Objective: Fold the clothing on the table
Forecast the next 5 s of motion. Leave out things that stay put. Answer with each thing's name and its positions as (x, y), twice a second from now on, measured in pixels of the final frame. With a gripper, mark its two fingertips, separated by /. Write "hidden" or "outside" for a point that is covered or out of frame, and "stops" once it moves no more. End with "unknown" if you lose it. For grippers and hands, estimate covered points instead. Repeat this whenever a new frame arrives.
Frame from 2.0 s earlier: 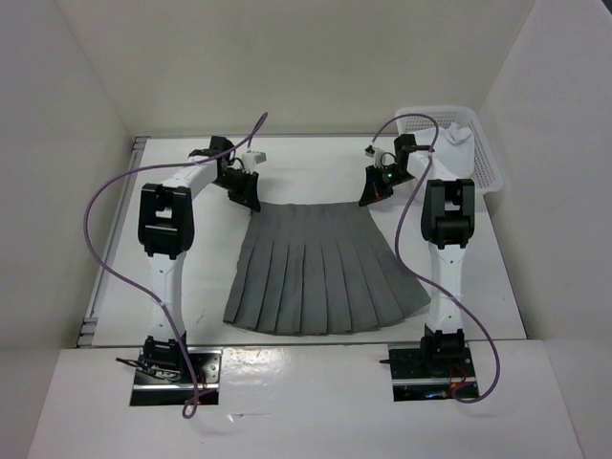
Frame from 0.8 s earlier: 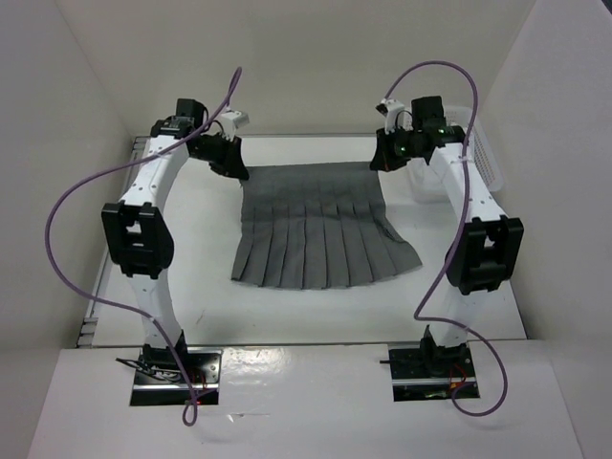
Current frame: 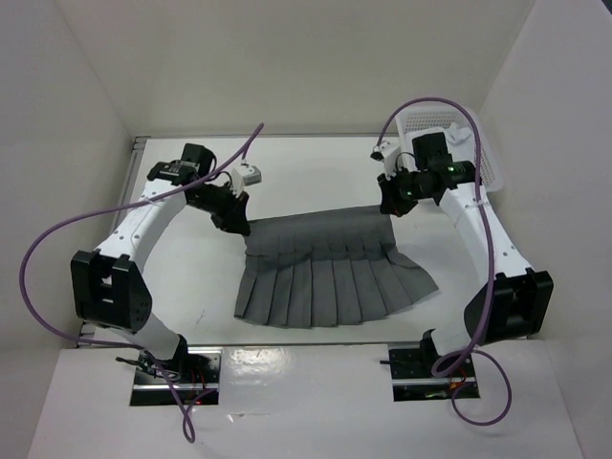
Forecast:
grey pleated skirt: (326, 271) (324, 258) (326, 245) (325, 245) (320, 262) (320, 262) (318, 262) (311, 258) (294, 244) (285, 232) (286, 231)
robot's left gripper: (247, 231)/(248, 233) (245, 201)/(247, 203) (242, 172)/(244, 174) (246, 236)/(248, 238) (222, 235)/(239, 256) (204, 233)/(228, 248) (175, 233)/(204, 237) (158, 233)/(189, 234) (161, 233)/(191, 234) (183, 234)/(207, 235) (202, 230)/(220, 229)
robot's right gripper: (384, 210)/(384, 210) (376, 177)/(376, 177) (374, 153)/(374, 153) (380, 216)/(380, 216) (378, 283)/(387, 261) (345, 273)/(360, 251) (340, 269)/(364, 254) (332, 264)/(356, 252) (315, 233)/(336, 216) (314, 222)/(333, 203) (349, 220)/(371, 201)

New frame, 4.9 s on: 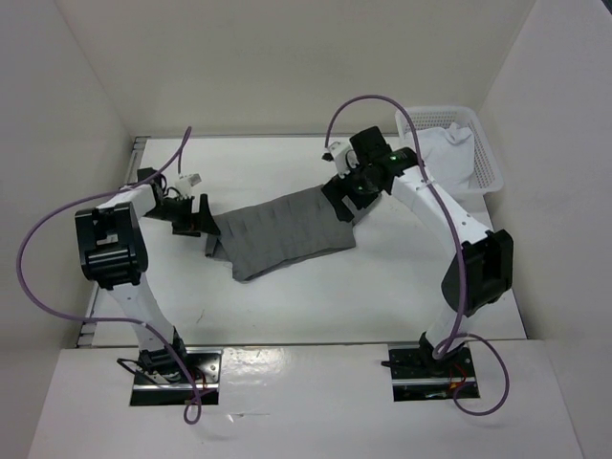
robot's left gripper: (201, 234)/(219, 232) (206, 229)/(223, 227) (225, 242)/(225, 242) (225, 244)/(225, 244) (224, 245)/(224, 245) (224, 245)/(224, 245) (224, 246)/(224, 246) (224, 247)/(224, 247) (224, 248)/(224, 248) (234, 244)/(234, 244) (243, 235)/(243, 235)
robot's right gripper: (340, 218)/(361, 197) (356, 217)/(380, 199) (357, 222)/(380, 204) (367, 197)/(390, 186) (354, 193)/(372, 183) (352, 202)/(369, 193) (344, 209)/(359, 201) (335, 215)/(344, 210) (342, 218)/(342, 218) (337, 184)/(337, 184) (295, 215)/(295, 215)

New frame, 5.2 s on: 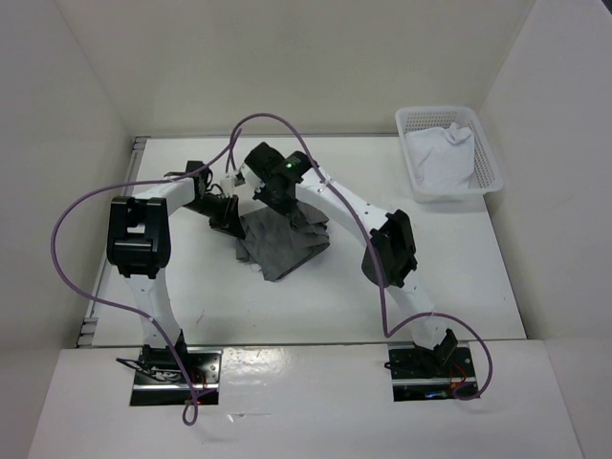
grey pleated skirt: (282, 239) (278, 246) (272, 251) (272, 243) (270, 243) stops
robot's left gripper: (245, 237)/(245, 237) (248, 239)/(248, 239) (248, 240)/(248, 240) (190, 228)/(207, 227) (215, 204)/(235, 212) (188, 222)/(213, 225) (128, 230)/(163, 227) stops
robot's right gripper: (287, 211)/(287, 211) (256, 235)/(256, 235) (244, 263)/(256, 235) (281, 244)/(293, 210) (379, 237)/(405, 216) (440, 223)/(478, 222) (443, 223)/(481, 226) (434, 222)/(472, 222) (435, 222)/(472, 220) (431, 223)/(468, 218) (430, 222)/(467, 218)

